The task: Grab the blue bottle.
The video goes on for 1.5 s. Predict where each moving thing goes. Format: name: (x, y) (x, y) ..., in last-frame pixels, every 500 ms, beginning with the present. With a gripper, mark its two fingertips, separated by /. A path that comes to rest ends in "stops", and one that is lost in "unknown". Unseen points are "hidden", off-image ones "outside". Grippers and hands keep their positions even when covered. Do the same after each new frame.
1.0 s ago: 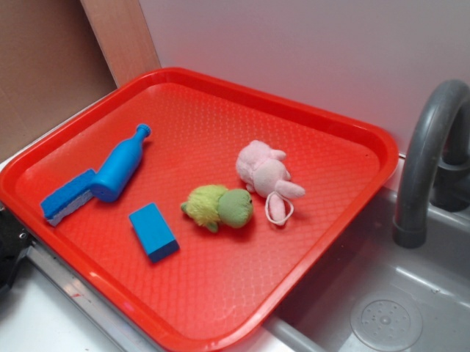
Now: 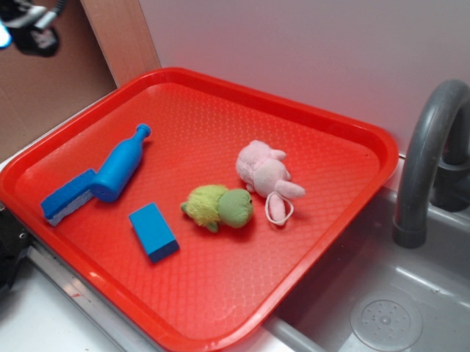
robot's right gripper: (4, 49)/(45, 53) (82, 113)/(118, 115) (97, 164)/(133, 170) (102, 170)/(131, 179)

